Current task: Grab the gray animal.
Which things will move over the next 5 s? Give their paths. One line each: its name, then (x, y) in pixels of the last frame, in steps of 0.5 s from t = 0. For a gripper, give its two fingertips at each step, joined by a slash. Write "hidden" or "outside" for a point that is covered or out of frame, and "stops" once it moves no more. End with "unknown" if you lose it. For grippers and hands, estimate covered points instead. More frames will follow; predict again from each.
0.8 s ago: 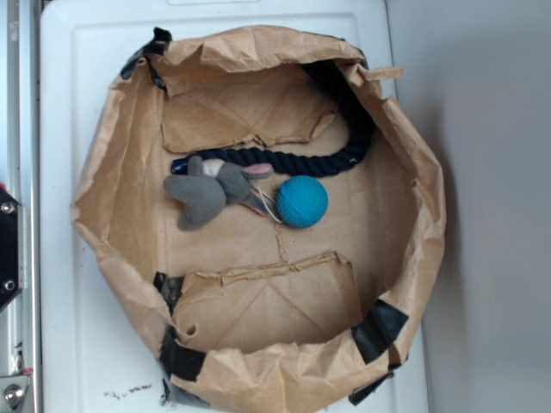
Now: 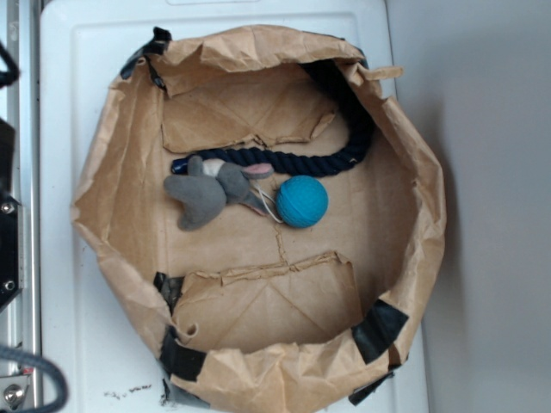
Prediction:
gray plush bunny: (215, 190) (215, 190) (215, 190) (215, 190) (215, 190) (215, 190) (215, 190) (218, 190) (221, 189) (216, 196) (205, 208)
black robot gripper: outside outside (152, 222)/(152, 274) (167, 177)/(161, 229) (174, 159)/(166, 211) (179, 154)/(172, 206) (188, 150)/(181, 201) (190, 155)/(183, 203) (181, 165)/(176, 198) (174, 168)/(171, 190) (175, 163)/(173, 191)

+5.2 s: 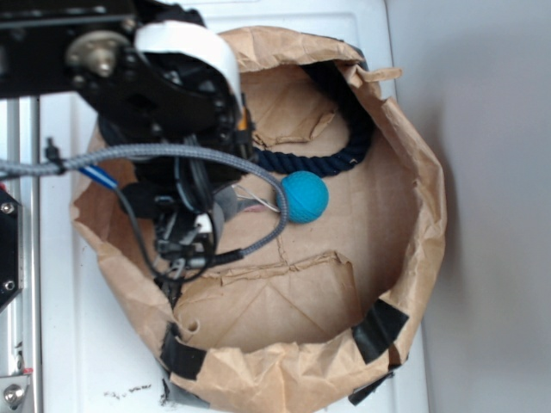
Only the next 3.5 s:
gray plush bunny: (205, 208) (205, 208) (205, 209) (205, 208) (204, 205) (201, 207) (178, 215) (169, 212)
blue ball: (302, 197) (302, 197) (302, 197) (302, 199) (300, 207) (297, 210) stops
dark blue rope: (306, 139) (306, 139) (306, 139) (306, 140) (307, 146) (307, 150) stops
black robot gripper: (193, 159)/(191, 206) (211, 160)/(210, 210) (219, 162)/(222, 212) (214, 167)/(220, 210) (215, 176)/(219, 202) (215, 182)/(218, 201) (201, 185)/(203, 206) (195, 184)/(198, 206)

